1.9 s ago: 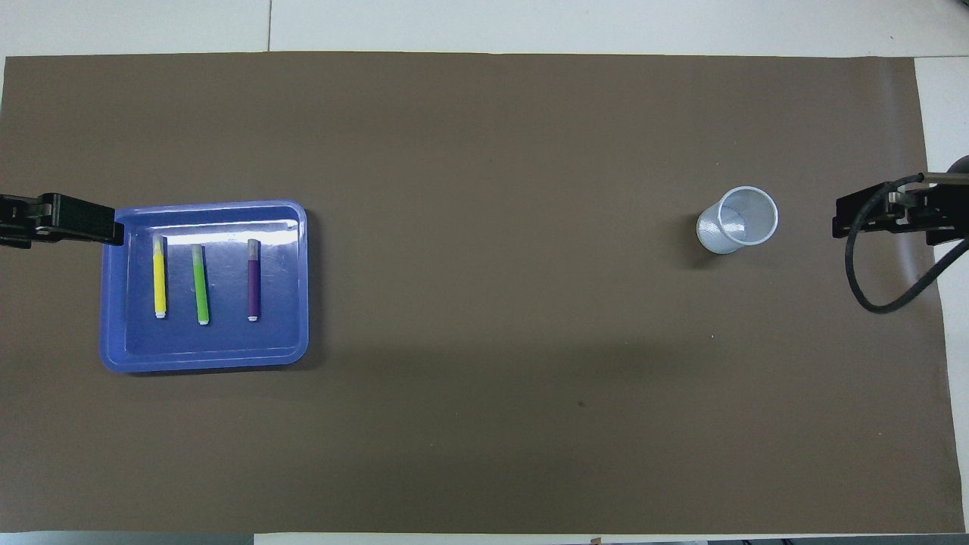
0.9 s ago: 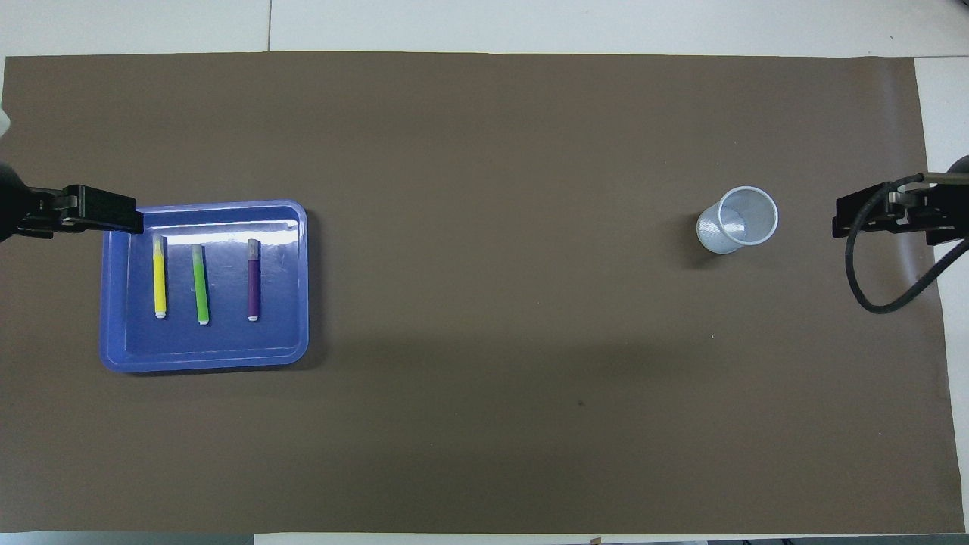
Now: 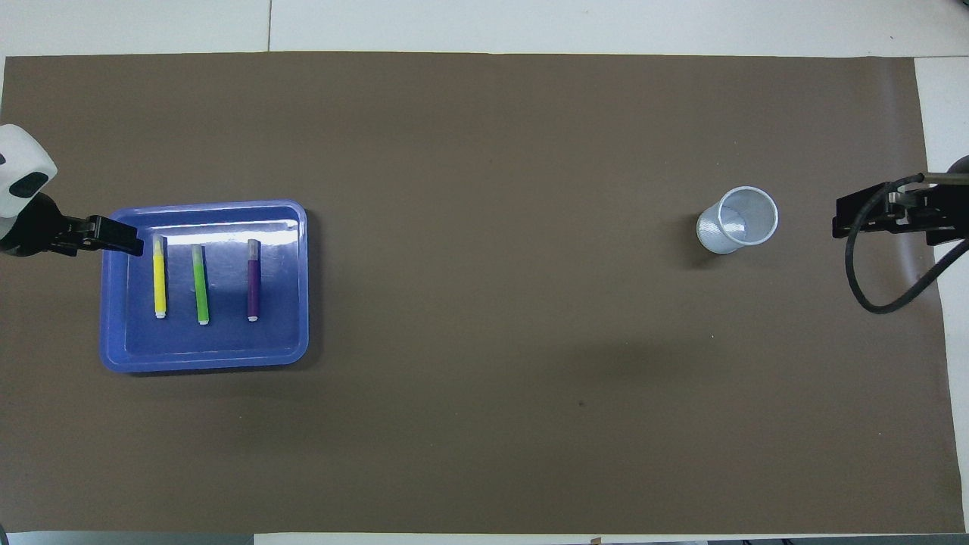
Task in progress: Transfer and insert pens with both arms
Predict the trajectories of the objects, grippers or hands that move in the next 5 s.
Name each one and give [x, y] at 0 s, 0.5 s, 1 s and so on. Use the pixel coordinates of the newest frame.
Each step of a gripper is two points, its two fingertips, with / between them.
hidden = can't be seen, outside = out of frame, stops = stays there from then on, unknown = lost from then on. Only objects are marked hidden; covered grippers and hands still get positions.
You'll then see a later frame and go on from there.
yellow pen: [159, 277] [159, 277] [159, 277] [159, 277] [159, 277] [155, 277] [152, 278] [175, 263] [237, 242] [368, 235] [500, 254]
robot's left gripper: [143, 251]/[85, 251] [167, 273]/[117, 273] [179, 279]/[137, 279] [176, 278]/[142, 278] [168, 272]/[136, 272] [164, 270]/[147, 270] [160, 269]/[151, 269] [150, 241]/[139, 241] [238, 213]/[228, 220] [381, 217]/[375, 231] [511, 262]/[511, 276]
robot's right gripper: [925, 234]/[838, 228] [925, 234]/[838, 228] [925, 234]/[838, 228] [925, 234]/[838, 228] [925, 234]/[838, 228] [925, 234]/[838, 228] [925, 234]/[838, 228] [925, 234]/[838, 228] [925, 235]/[838, 229] [874, 238]/[793, 233] [782, 234]/[714, 226]

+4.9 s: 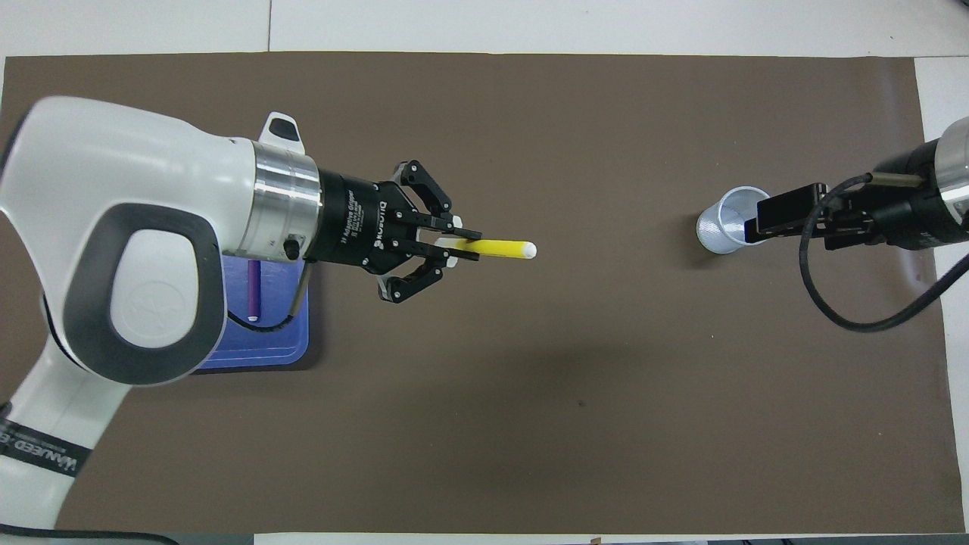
yellow pen: [488, 247] [549, 282] [557, 279] [561, 276] [562, 272] [581, 266] [674, 240] [770, 221] [782, 204] [766, 220] [759, 231]
robot's left gripper: [500, 253]/[499, 267] [537, 282]/[538, 295] [546, 275]/[548, 289] [548, 272]/[551, 286] [549, 271]/[552, 284] [542, 252]/[552, 294] [493, 226]/[505, 302] [370, 226]/[354, 295] [256, 227]/[214, 278] [189, 239]/[130, 257] [200, 244]/[146, 251]
robot's right gripper: [800, 236]/[731, 229] [683, 234]/[613, 219] [631, 254]/[563, 242] [618, 261]/[561, 253] [588, 263]/[574, 261] [597, 258]/[583, 256] [704, 228]/[690, 228] [796, 212]/[783, 215] [803, 193]/[790, 197] [782, 208]/[771, 211] [773, 222]/[762, 226]

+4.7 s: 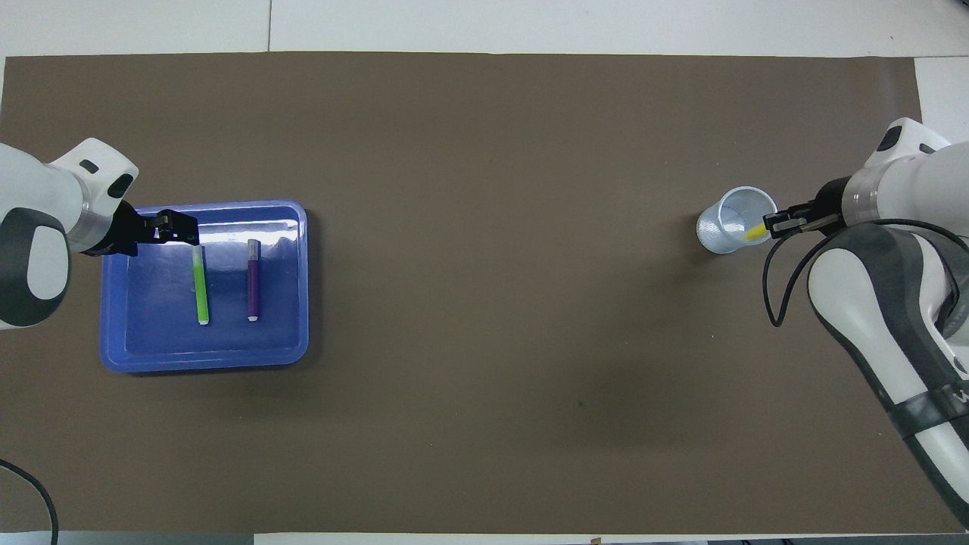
green pen: [200, 285] [200, 285] [200, 285] [200, 285] [198, 281] [196, 259] [229, 234] [345, 215] [452, 216] [535, 269] [545, 263]
robot's left gripper: [195, 239]/[138, 250] [212, 251]/[160, 257] [220, 272]/[174, 277] [212, 274]/[191, 276] [207, 274]/[198, 275] [197, 246]/[188, 247] [243, 207]/[233, 214] [355, 198]/[350, 210] [465, 218]/[462, 232] [527, 265]/[528, 279] [534, 261]/[536, 275]
robot's right gripper: [776, 220]/[765, 223] [771, 225]/[760, 229] [791, 219]/[748, 233] [835, 187]/[773, 204] [890, 214]/[815, 214] [911, 229]/[831, 228] [897, 227]/[815, 231] [880, 230]/[801, 229] [731, 250]/[663, 223] [648, 239]/[587, 196] [606, 263]/[544, 224]

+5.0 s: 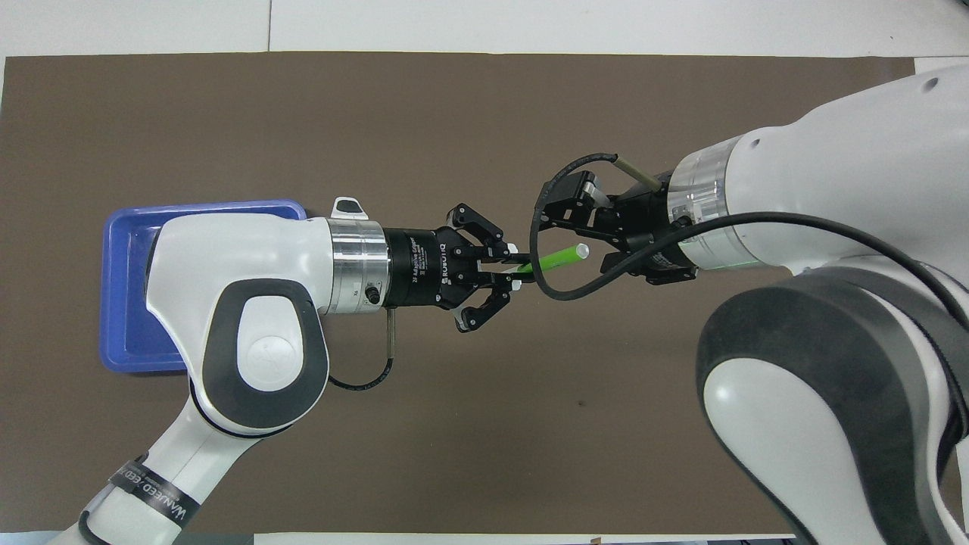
yellow pen: hidden hidden hidden hidden [751, 238] [751, 238] [741, 213] [736, 205] stops
green pen: [545, 263] [545, 262] [549, 256] [599, 236] [723, 209] [763, 197] [763, 193] [759, 204] stops
robot's left gripper: [534, 261]/[536, 275] [534, 258]/[536, 272] [537, 251]/[540, 268] [506, 219]/[520, 292] [382, 217]/[372, 284] [287, 224]/[246, 271] [262, 237]/[204, 248] [276, 259]/[223, 261] [275, 275]/[230, 274] [271, 276]/[243, 276] [260, 274]/[251, 274]
robot's right gripper: [607, 263]/[544, 223] [580, 256]/[555, 241] [578, 247]/[566, 239] [667, 221]/[654, 216] [757, 198]/[744, 200] [787, 180]/[776, 184] [778, 178]/[768, 182] [768, 198]/[758, 202] [777, 198]/[755, 207] [827, 168]/[767, 186] [898, 185]/[824, 187]

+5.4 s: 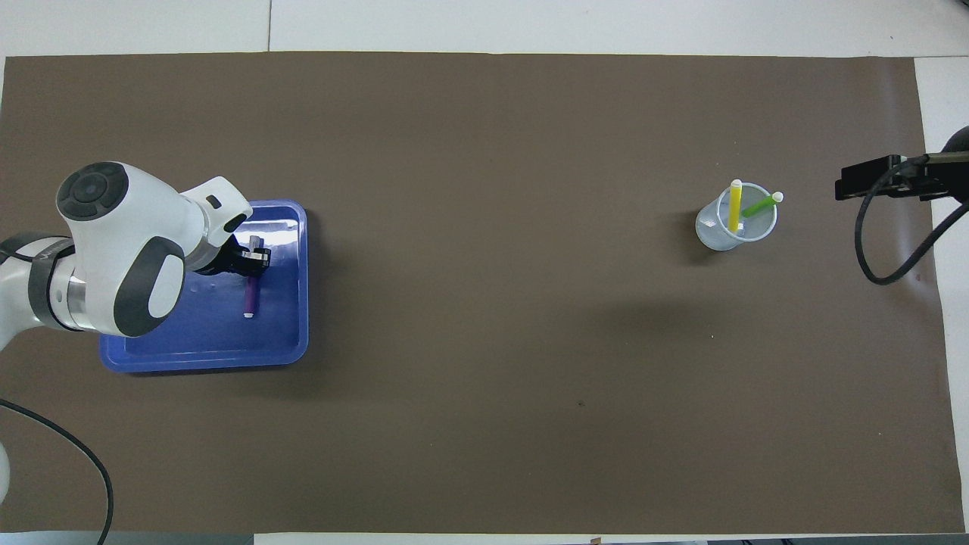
purple pen: [251, 277] [231, 243] [324, 223] [454, 217] [535, 254] [542, 249] [545, 248] [551, 245] [596, 238] [715, 221] [756, 211]
robot's left gripper: [248, 259]/[238, 259] [235, 226]/[225, 229] [317, 208]/[309, 219] [450, 210]/[447, 225] [530, 250]/[531, 263] [535, 244]/[538, 257] [538, 246]/[540, 259] [541, 242]/[545, 260] [518, 211]/[529, 283] [404, 200]/[383, 265] [284, 195]/[227, 238]
robot's right gripper: [934, 201]/[853, 197] [918, 207]/[837, 201] [886, 207]/[805, 203] [749, 213]/[685, 185] [637, 225]/[577, 184] [611, 253]/[550, 224] [580, 238]/[562, 231] [579, 234]/[567, 229] [671, 213]/[660, 209] [770, 195]/[757, 194] [789, 195]/[777, 196]

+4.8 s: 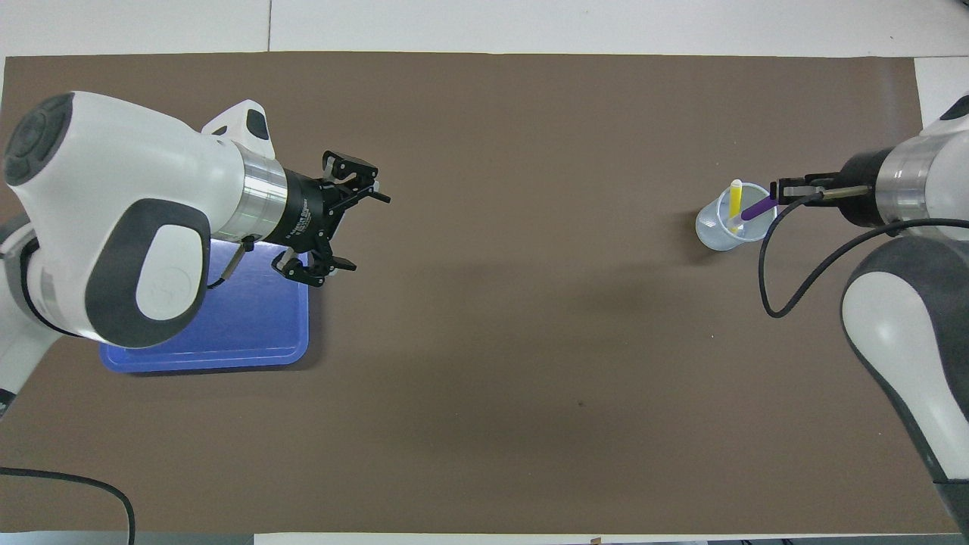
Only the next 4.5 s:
purple pen: [757, 209] [754, 214] [747, 215] [736, 216] stops
robot's left gripper: [323, 197]/[276, 249] [201, 202]/[123, 221] [142, 216]/[48, 219] [177, 236]/[92, 240] [157, 237]/[72, 242] [150, 238]/[66, 244] stops
robot's right gripper: [793, 197]/[781, 198] [774, 201]/[763, 202] [759, 202]/[748, 205] [758, 203]/[732, 210] [789, 183]/[731, 197] [845, 186]/[777, 184] [903, 208]/[823, 202] [908, 224]/[827, 218] stops

